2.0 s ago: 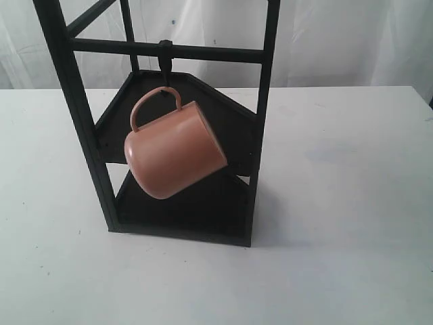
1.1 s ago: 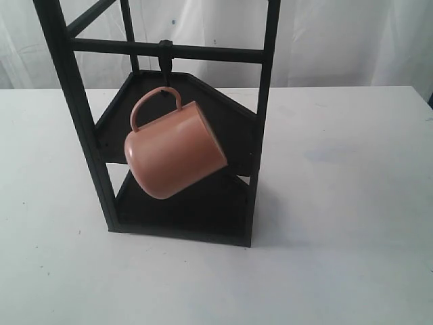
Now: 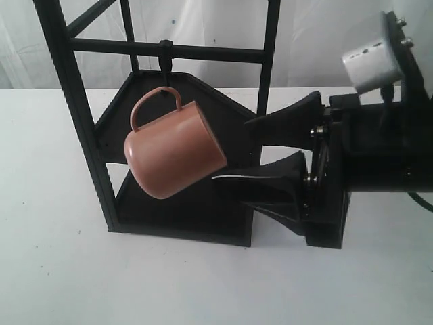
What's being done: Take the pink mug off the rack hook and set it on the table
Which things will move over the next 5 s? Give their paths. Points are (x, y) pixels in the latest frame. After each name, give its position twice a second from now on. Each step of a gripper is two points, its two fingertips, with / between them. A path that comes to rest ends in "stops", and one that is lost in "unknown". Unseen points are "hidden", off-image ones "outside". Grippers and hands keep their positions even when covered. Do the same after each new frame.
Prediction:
pink mug: (175, 147) (175, 147) (175, 147) (171, 147) (168, 146) (168, 146) (167, 146) (167, 143) (166, 143) (165, 144) (162, 139)
robot's right gripper: (213, 190)/(241, 138) (199, 187)/(231, 133) (169, 179)/(203, 128) (151, 201)/(183, 151) (148, 200)/(176, 158) (146, 194)/(174, 152) (139, 199)/(167, 160) (128, 194)/(157, 156) (128, 187)/(150, 158) (138, 171)/(145, 164) (141, 164)/(147, 156)

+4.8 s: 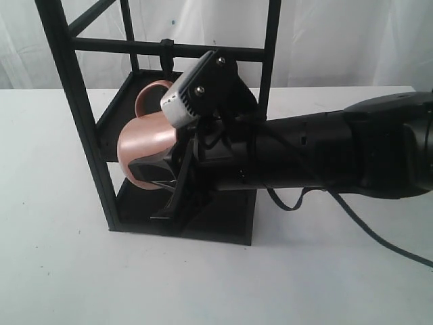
pink mug: (165, 141) (157, 135) (189, 209) (260, 295) (288, 285) (299, 277) (302, 276) (304, 280) (305, 284) (305, 284) (308, 282)
robot's right gripper: (138, 171)/(145, 164) (131, 160)/(138, 152) (124, 231)/(129, 219) outside outside/(279, 318) (288, 308)/(290, 297) (288, 309)/(291, 299) (288, 315)/(291, 305) (290, 322)/(293, 313) stops

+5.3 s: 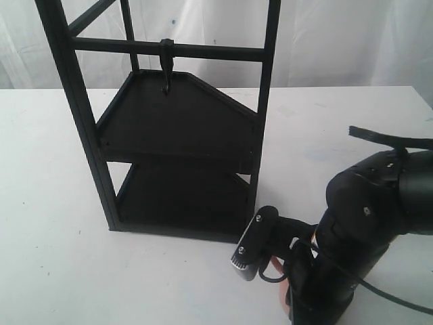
robot's right gripper: (298, 321)/(301, 311) (292, 316)/(295, 307) (284, 322)/(295, 289) (290, 292)/(303, 258) (369, 217)/(369, 216) outside outside (381, 281)/(381, 281) (380, 292)/(380, 292) stops

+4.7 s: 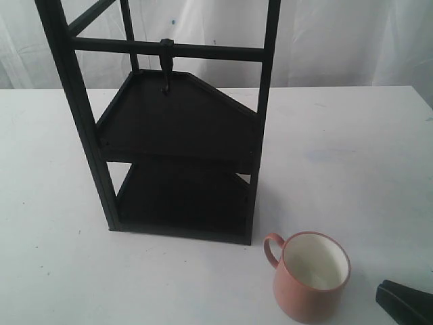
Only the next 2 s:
robot's right gripper: (380, 292)/(380, 292) (411, 267)/(411, 267) outside stops

